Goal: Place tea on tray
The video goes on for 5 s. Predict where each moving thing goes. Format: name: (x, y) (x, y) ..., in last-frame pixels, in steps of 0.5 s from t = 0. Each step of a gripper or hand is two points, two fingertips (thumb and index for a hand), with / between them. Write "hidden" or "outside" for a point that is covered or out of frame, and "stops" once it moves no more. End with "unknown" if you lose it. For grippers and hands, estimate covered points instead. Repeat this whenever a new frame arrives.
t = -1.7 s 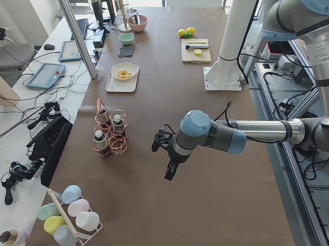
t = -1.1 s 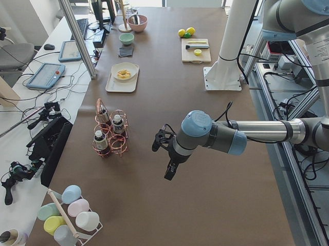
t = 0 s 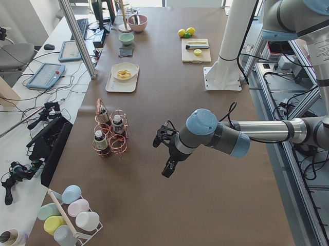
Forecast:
human hand: outside outside outside outside outside outside outside (12, 166)/(22, 173) (15, 163)/(26, 170) (21, 159)/(32, 165) (24, 153)/(36, 160)
robot's left gripper: (164, 174)/(172, 157) (165, 174)/(171, 156) (150, 153)/(155, 137) (137, 124)/(141, 111) (129, 120)/(132, 108) (124, 122)/(126, 111) (123, 119)/(125, 108) (121, 121)/(123, 110) (121, 122)/(123, 112) (120, 124)/(122, 114) (119, 124)/(121, 115)

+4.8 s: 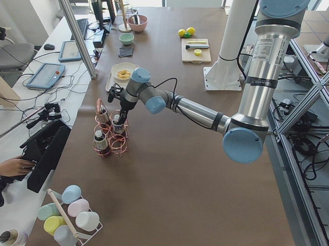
tea bottle with white cap: (119, 128) (118, 124) (117, 120) (117, 106) (122, 90) (135, 79) (151, 68) (159, 68) (165, 69) (171, 70) (171, 70)
tea bottle with white cap: (102, 143) (103, 143) (104, 143) (108, 142) (111, 141) stops
human hand: (24, 156)/(35, 162) (25, 149)/(36, 156) (27, 142)/(36, 149) (34, 137)/(44, 143) (44, 134)/(53, 138) (46, 138)/(55, 141) (43, 152)/(52, 155) (44, 150)/(52, 152) (45, 147)/(52, 147) (46, 144)/(52, 142) (41, 137)/(52, 141)
robot's left gripper: (119, 124)/(121, 114) (119, 122)/(120, 117) (116, 115)/(117, 110) (115, 95)/(116, 91) (119, 79)/(119, 75) (132, 70)/(132, 67) (153, 59)/(152, 56) (166, 59)/(165, 56) (171, 61)/(170, 59) (171, 62)/(170, 58) (172, 57)/(169, 49)

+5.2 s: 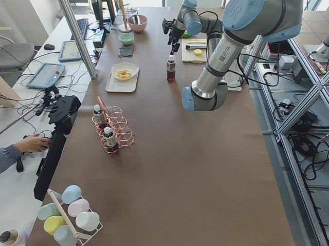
tea bottle with white cap: (171, 70) (171, 70) (171, 70) (171, 70) (171, 70) (171, 70) (170, 69) (166, 66) (142, 64) (122, 66) (122, 70)
human hand: (40, 134)/(51, 140) (42, 137)/(50, 142) (45, 139)/(49, 143) (35, 140)/(42, 143) (23, 140)/(34, 142) (22, 143)/(29, 142) (27, 142)/(31, 139) (34, 135)/(40, 133) (29, 137)/(33, 134) (27, 136)/(29, 132) (23, 137)/(25, 132)
robot's left gripper: (171, 56)/(169, 47) (170, 64)/(170, 54) (162, 81)/(165, 70) (154, 97)/(158, 86) (153, 102)/(158, 90) (153, 101)/(158, 90) (152, 101)/(157, 89) (152, 101)/(157, 89) (152, 102)/(157, 90) (154, 104)/(158, 92) (155, 107)/(159, 95)
robot's right gripper: outside (152, 9)/(153, 7) (163, 34)/(165, 31) (171, 52)/(173, 46) (168, 58)/(169, 52) (168, 61)/(169, 55) (169, 61)/(169, 57) (164, 55)/(165, 52) (141, 49)/(142, 46) (118, 55)/(120, 53) (112, 60)/(114, 58)

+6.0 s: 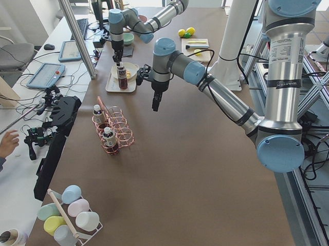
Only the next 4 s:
human hand: (14, 137)/(17, 130) (9, 143)/(13, 136) (4, 148)/(10, 142) outside outside outside outside outside outside
robot's left gripper: (155, 111)/(159, 98) (156, 111)/(160, 99) (149, 125)/(154, 111) (139, 156)/(148, 139) (144, 168)/(152, 149) (145, 168)/(153, 149) (146, 169)/(154, 150) (146, 169)/(154, 150) (146, 175)/(154, 156)
robot's right gripper: (118, 67)/(119, 64) (115, 66)/(119, 59) (116, 49)/(118, 42) (125, 27)/(124, 22) (139, 2)/outside outside outside stops

